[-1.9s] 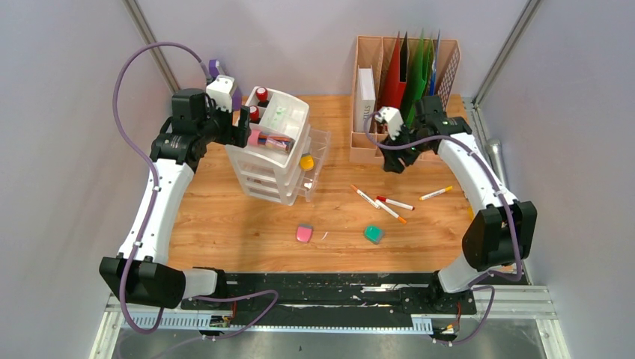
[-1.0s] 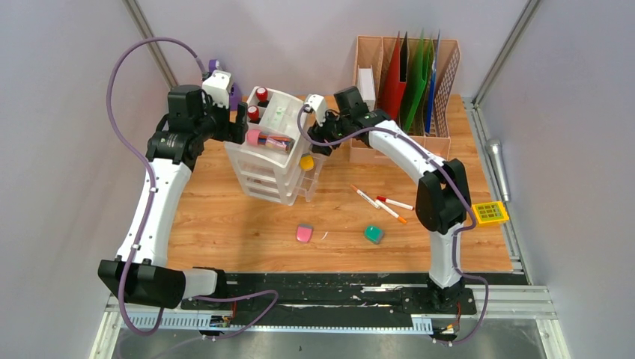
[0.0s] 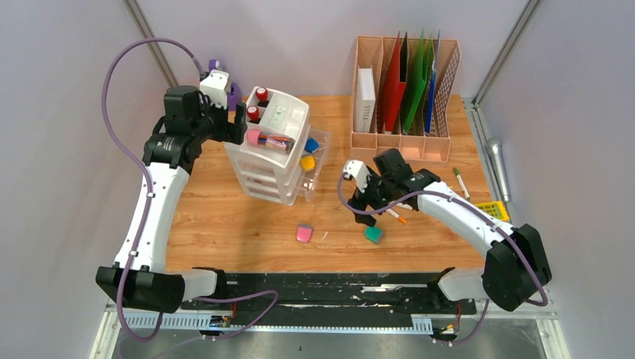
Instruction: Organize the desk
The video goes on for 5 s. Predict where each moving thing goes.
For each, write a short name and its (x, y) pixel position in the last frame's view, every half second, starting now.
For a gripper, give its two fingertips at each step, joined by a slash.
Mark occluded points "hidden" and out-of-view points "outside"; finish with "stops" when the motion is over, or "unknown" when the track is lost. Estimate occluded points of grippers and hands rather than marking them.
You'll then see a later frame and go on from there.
teal eraser: (373, 234) hidden hidden hidden (311, 166) (307, 177) (298, 179) (298, 179) (298, 179) (298, 179) hidden
robot's right gripper: (356, 221)/(367, 198) (367, 242)/(378, 220) (370, 239)/(376, 228) (329, 161)/(335, 149) (309, 170)/(315, 160) (304, 177)/(311, 161) (307, 182)/(317, 160) (317, 235)/(319, 210) (299, 243)/(301, 218) (301, 240)/(302, 224) (300, 237)/(301, 221)

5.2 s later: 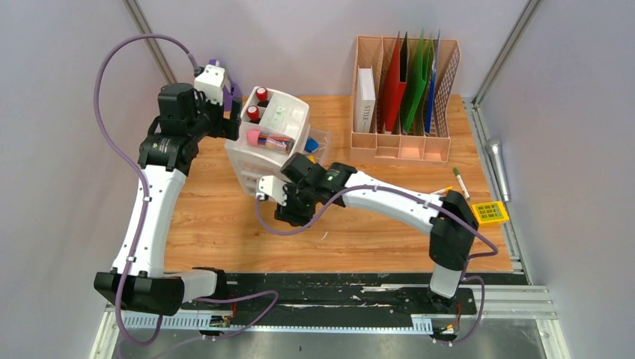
clear upper drawer: (310, 164) (310, 164) (310, 164) (310, 164) (310, 164) (308, 163) (298, 161) stops
robot's left gripper: (207, 111)/(239, 120) (207, 110)/(239, 118) (207, 109)/(239, 118) (207, 109)/(239, 118) (205, 109)/(238, 118) (206, 109)/(238, 117) (205, 108)/(238, 117) (205, 109)/(238, 118) (218, 120)/(246, 128) (224, 126)/(245, 132) (225, 125)/(246, 131)
robot's right gripper: (294, 224)/(295, 206) (303, 166)/(309, 149) (309, 163)/(315, 149) (306, 168)/(314, 146) (323, 170)/(334, 150) (320, 172)/(327, 160) (305, 163)/(314, 152) (300, 168)/(313, 155) (309, 162)/(321, 158) (307, 174)/(317, 178) (303, 168)/(310, 175)

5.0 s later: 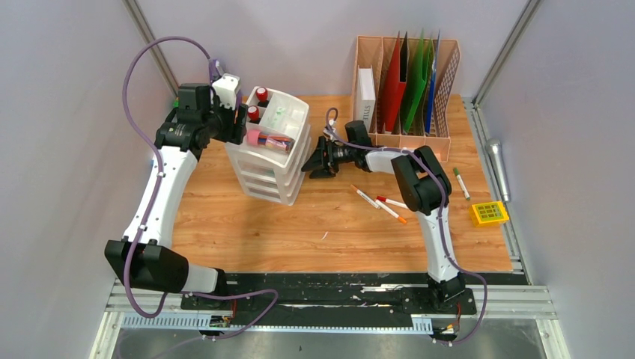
robot's left gripper: (225, 125)/(246, 131) (225, 124)/(246, 130) (226, 125)/(246, 131) (227, 126)/(245, 131) (230, 129)/(237, 131) (234, 129)/(234, 129) stops

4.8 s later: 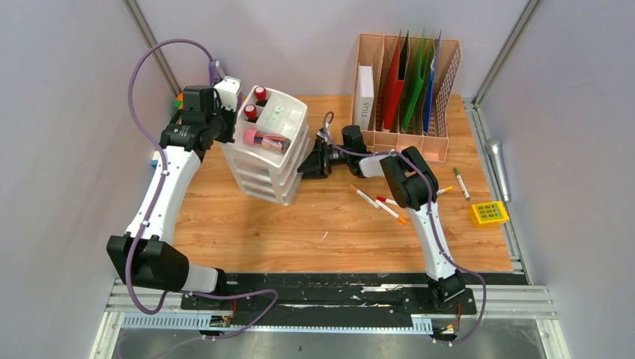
robot's left gripper: (231, 129)/(231, 129) (231, 129)/(231, 129) (231, 129)/(231, 129) (231, 129)/(231, 129) (230, 129)/(230, 129) (230, 129)/(230, 129) (222, 125)/(237, 130) (214, 115)/(244, 125) (213, 115)/(243, 127) (217, 123)/(246, 136) (214, 123)/(244, 136)
robot's right gripper: (299, 169)/(302, 175) (299, 170)/(301, 174) (300, 171)/(302, 175) (303, 173)/(306, 177) (309, 178)/(312, 180) (313, 179)/(317, 180) (331, 178)/(341, 171) (401, 186)/(416, 175) (454, 177)/(472, 170) (457, 186)/(473, 183) (463, 187)/(466, 187)

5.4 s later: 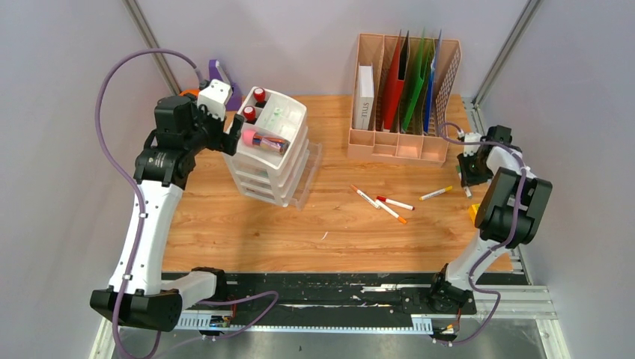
green-capped white marker: (463, 181) (405, 170) (346, 159) (317, 157) (311, 163) (303, 175) (303, 175) (303, 175) hidden hidden hidden
robot's left gripper: (208, 120)/(239, 133) (205, 116)/(237, 127) (201, 113)/(234, 122) (200, 115)/(234, 123) (202, 114)/(235, 122) (202, 115)/(236, 123) (202, 114)/(235, 123) (201, 111)/(234, 121) (197, 111)/(230, 121) stops
robot's right gripper: (463, 185)/(466, 184) (410, 151)/(413, 149) (340, 153)/(342, 153) (316, 160)/(318, 161) (311, 168)/(313, 170) (302, 166)/(308, 171) (323, 165)/(331, 163) (314, 183)/(317, 170) (307, 192)/(305, 171) (306, 202)/(299, 182) (310, 203)/(302, 187)

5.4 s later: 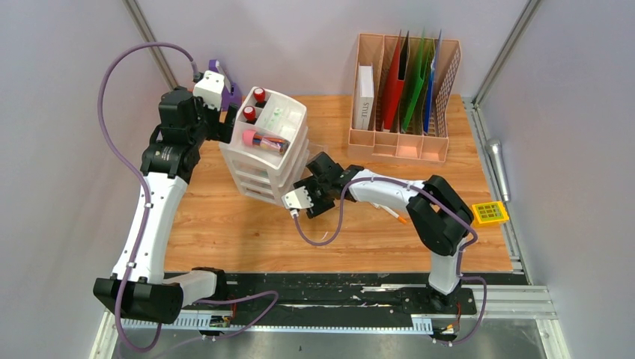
orange-capped white marker: (365, 196) (365, 196) (365, 196) (362, 194) (342, 178) (324, 166) (317, 167) (311, 168) (307, 173) stops
robot's right gripper: (317, 205)/(310, 188) (330, 193)/(331, 173) (353, 194)/(360, 179) (357, 197)/(360, 192) (348, 193)/(349, 191) (320, 161)/(322, 161) (312, 162)/(314, 163) (310, 157)/(313, 158) (310, 155)/(319, 159) (355, 168)/(366, 162) (397, 196)/(406, 187)

